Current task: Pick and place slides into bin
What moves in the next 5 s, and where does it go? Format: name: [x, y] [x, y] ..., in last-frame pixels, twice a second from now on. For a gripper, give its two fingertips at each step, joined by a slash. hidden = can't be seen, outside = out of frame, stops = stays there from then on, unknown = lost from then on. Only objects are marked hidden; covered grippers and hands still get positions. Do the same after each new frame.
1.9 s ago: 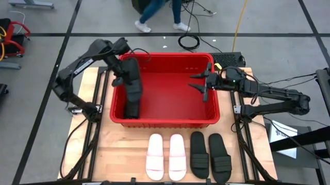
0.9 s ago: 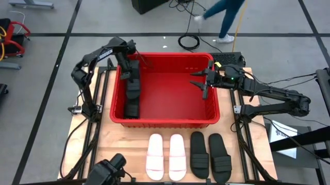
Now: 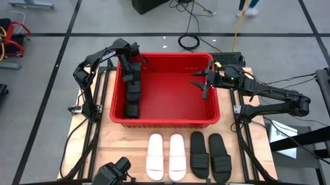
black slide: [134, 82] [133, 86] [132, 86] [131, 87] stops
robot's left gripper: [133, 85]/[133, 85] [130, 89]/[130, 90] [129, 89]/[129, 90] [127, 84]/[127, 88] [131, 75]/[131, 80] [139, 63]/[140, 68] [141, 57]/[142, 63] [143, 83]/[141, 90] [147, 114]/[142, 120] [153, 131]/[149, 137] [154, 141]/[149, 148]
robot's right gripper: [189, 80]/[190, 74] [189, 80]/[190, 74] [189, 80]/[190, 74] [189, 80]/[190, 74] [188, 81]/[189, 75] [189, 79]/[190, 72] [189, 77]/[190, 71] [190, 95]/[189, 88] [192, 111]/[189, 105] [194, 122]/[191, 116] [196, 126]/[192, 120]

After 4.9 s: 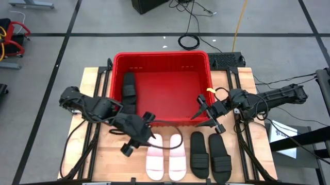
robot's left gripper: [155, 139]/[150, 146] [151, 148]/[146, 155] [151, 158]/[148, 165] [152, 163]/[149, 170] [154, 168]/[151, 174] [154, 168]/[151, 175] [157, 172]/[155, 179] [160, 173]/[159, 180] [155, 169]/[155, 175] [155, 165]/[155, 172] [154, 162]/[154, 168]

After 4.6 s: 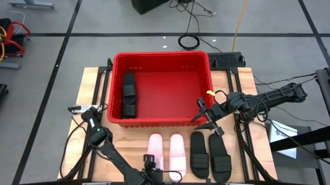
pink slide: [155, 157] [155, 154] [155, 151] stops
robot's left gripper: [155, 164]/[155, 170] [154, 163]/[154, 169] [153, 155]/[153, 161] [155, 152]/[155, 158] [156, 147]/[157, 152] [155, 153]/[155, 159] [159, 159]/[159, 165] [155, 147]/[155, 153] [153, 148]/[154, 154] [155, 155]/[156, 160] [157, 159]/[157, 165]

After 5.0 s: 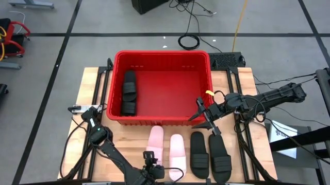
pink slide: [155, 149] [155, 149] [155, 148] [156, 148] [157, 148] [159, 149] [159, 153] [155, 159] [154, 157] [153, 142] [151, 113]
robot's left gripper: [157, 159]/[157, 165] [155, 154]/[155, 160] [155, 149]/[156, 154] [156, 145]/[156, 150] [156, 147]/[156, 147] [157, 151]/[157, 151] [155, 157]/[155, 157] [152, 162]/[152, 162] [149, 160]/[149, 160] [145, 143]/[145, 143] [142, 103]/[142, 103]
robot's right gripper: [192, 127]/[189, 121] [192, 127]/[189, 121] [192, 127]/[189, 121] [192, 127]/[189, 121] [192, 127]/[189, 121] [192, 127]/[189, 121] [192, 127]/[189, 121] [192, 127]/[189, 121] [192, 127]/[189, 121] [192, 127]/[189, 120] [188, 116]/[186, 110]

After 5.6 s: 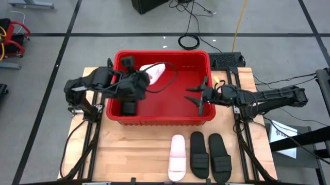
pink slide: [146, 77] [145, 84] [145, 89] [145, 93] [145, 98] [146, 102] stops
robot's left gripper: [144, 72]/[144, 72] [141, 75]/[141, 75] [139, 84]/[139, 84] [142, 93]/[142, 93] [142, 97]/[143, 98] [142, 100]/[143, 105] [144, 91]/[145, 97] [139, 81]/[141, 87] [134, 81]/[135, 89] [136, 96]/[135, 104] [146, 116]/[145, 124]
robot's right gripper: [184, 95]/[185, 89] [184, 91]/[186, 85] [184, 91]/[185, 85] [184, 91]/[185, 85] [184, 91]/[185, 85] [184, 91]/[185, 85] [184, 91]/[185, 85] [184, 91]/[185, 85] [184, 90]/[185, 84] [184, 96]/[185, 89] [186, 112]/[185, 105]

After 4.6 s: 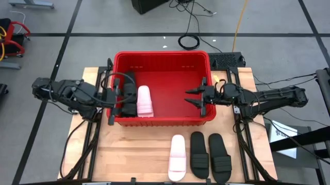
pink slide: [177, 158] [177, 158] [177, 158] [177, 158] [177, 158] [177, 158] [177, 158] [177, 158] [178, 158] [178, 159] [171, 162]
robot's left gripper: [137, 100]/[136, 108] [149, 121]/[147, 129] [154, 142]/[151, 150] [148, 141]/[147, 149] [146, 141]/[146, 149] [151, 137]/[151, 145] [150, 143]/[150, 151] stops
robot's right gripper: [185, 98]/[185, 92] [187, 117]/[185, 110] [185, 133]/[183, 126] [181, 142]/[179, 136] [181, 154]/[179, 149] [181, 159]/[180, 154] [180, 159]/[179, 154] [178, 164]/[177, 160] [179, 166]/[178, 163] [179, 164]/[178, 164] [174, 167]/[174, 167]

